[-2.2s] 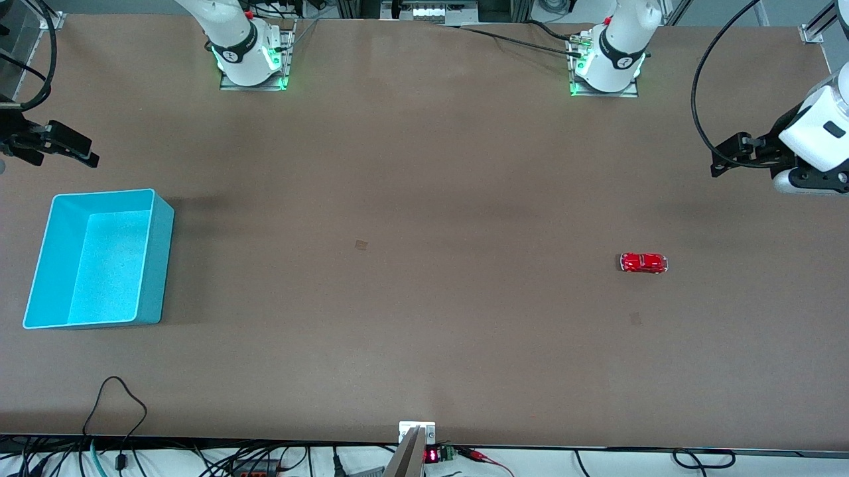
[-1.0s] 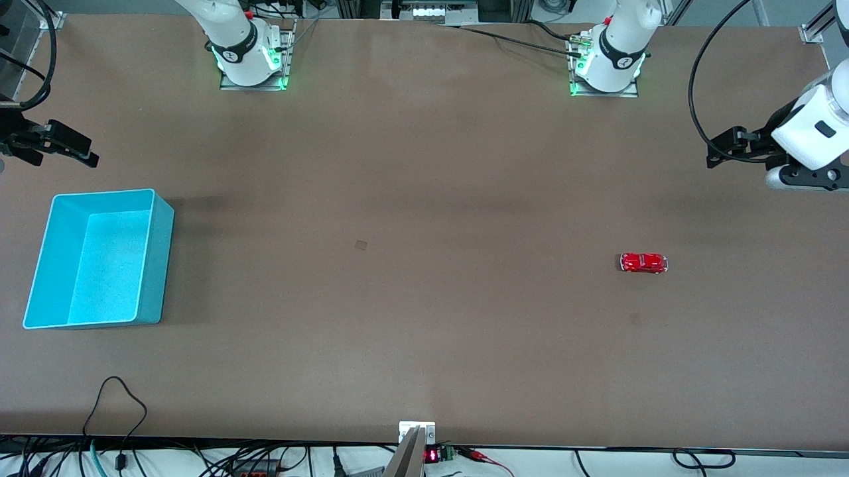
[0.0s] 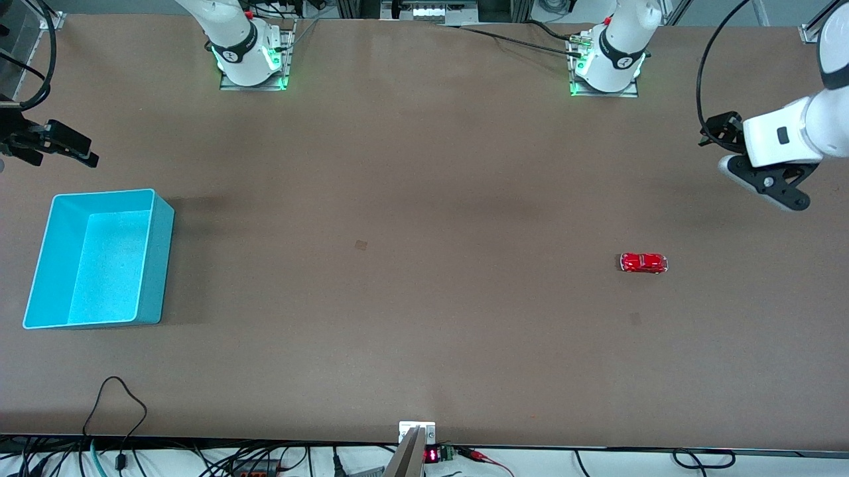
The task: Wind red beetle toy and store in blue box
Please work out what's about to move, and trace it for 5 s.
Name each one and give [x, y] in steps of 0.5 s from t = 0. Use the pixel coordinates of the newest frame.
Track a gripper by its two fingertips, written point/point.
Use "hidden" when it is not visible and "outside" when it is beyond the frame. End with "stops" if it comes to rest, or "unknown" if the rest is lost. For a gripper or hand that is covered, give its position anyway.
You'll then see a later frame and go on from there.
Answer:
red beetle toy car: [643, 264] [643, 264] [643, 264] [643, 264] [644, 264] [644, 265] [645, 265] [645, 265] [646, 265] [654, 264] [669, 263]
robot's left gripper: [705, 142]/[747, 168] [703, 198]/[728, 235] [679, 236]/[692, 274] [660, 240]/[670, 274] [652, 247]/[661, 279] [645, 254]/[651, 274] [645, 257]/[649, 272] [645, 257]/[649, 272] [645, 256]/[650, 271] [652, 254]/[657, 269] [674, 252]/[679, 267]

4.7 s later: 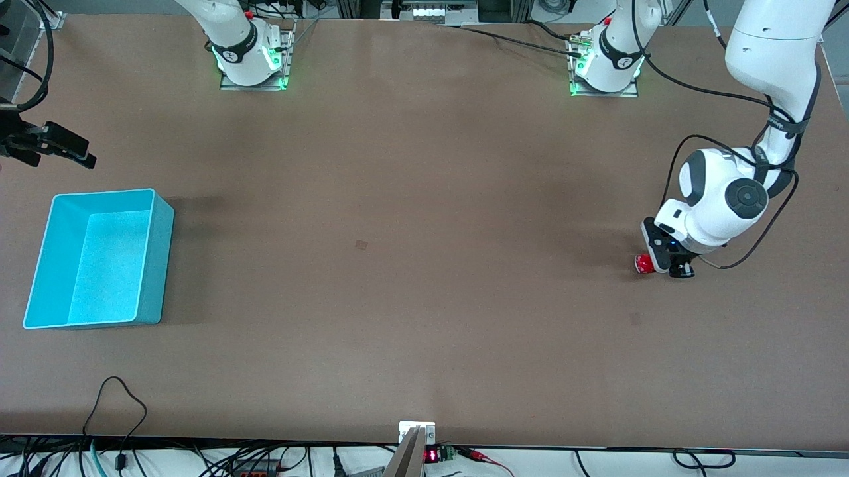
red beetle toy car: [658, 264] [679, 262] [694, 261] [688, 261] [618, 262] [486, 263] [336, 263] [225, 264] [194, 264] stops
robot's left gripper: [659, 254]/[665, 269] [686, 252]/[691, 267] [698, 252]/[703, 267] [700, 251]/[707, 269] [705, 247]/[719, 279] [715, 237]/[728, 271] [746, 214]/[764, 247] [774, 190]/[798, 224] [779, 175]/[806, 209] [741, 159]/[776, 191] [689, 149]/[732, 173]
robot's right gripper: [40, 162]/[91, 164] [40, 162]/[91, 164] [40, 162]/[91, 164] [40, 162]/[91, 164] [40, 162]/[91, 164] [40, 162]/[91, 164] [40, 162]/[91, 164] [41, 163]/[91, 165] [41, 163]/[92, 165] [43, 166]/[93, 168] [71, 188]/[118, 190]

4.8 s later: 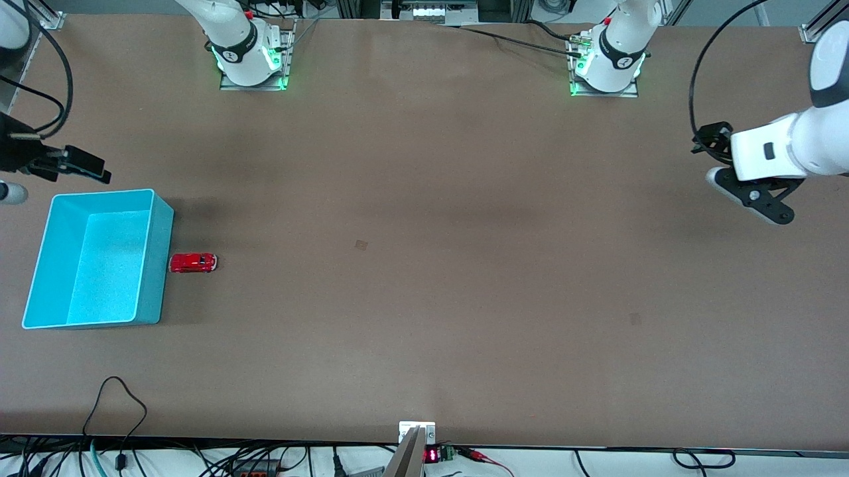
red beetle toy car: [194, 264] [194, 264] [194, 264] [194, 264] [194, 264] [194, 264] [195, 264] [197, 264] [200, 276] [174, 286] [148, 286]
robot's left gripper: [697, 149]/[738, 175] [678, 151]/[725, 170] [691, 182]/[743, 183] [688, 180]/[739, 178] [683, 177]/[734, 177] [693, 171]/[745, 171] stops
robot's right gripper: [58, 177]/[106, 179] [102, 211]/[146, 208] [144, 257]/[179, 237] [166, 272]/[186, 240] [180, 279]/[192, 245] [189, 274]/[198, 241] [189, 277]/[198, 245] [194, 271]/[198, 255] [206, 284]/[212, 267] [173, 297]/[184, 280] [126, 294]/[143, 279]

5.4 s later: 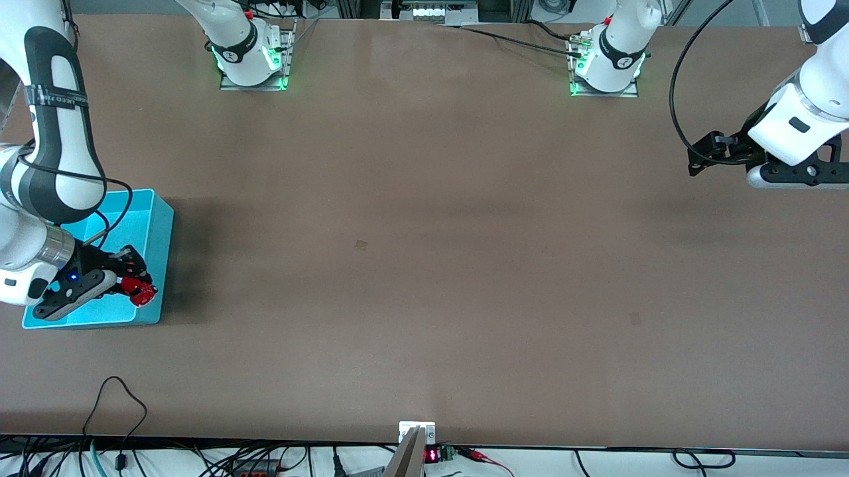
red beetle toy car: [133, 285] [122, 273] [96, 264] [118, 268] [126, 269] stops
robot's right gripper: [129, 291]/[147, 279] [115, 278]/[132, 274] [86, 267]/[103, 266] [112, 270]/[128, 270] [116, 271]/[134, 271] [98, 269]/[132, 270] [77, 263]/[117, 261] [65, 218]/[110, 219] [10, 184]/[64, 190] [34, 187]/[83, 194] [42, 188]/[90, 194]

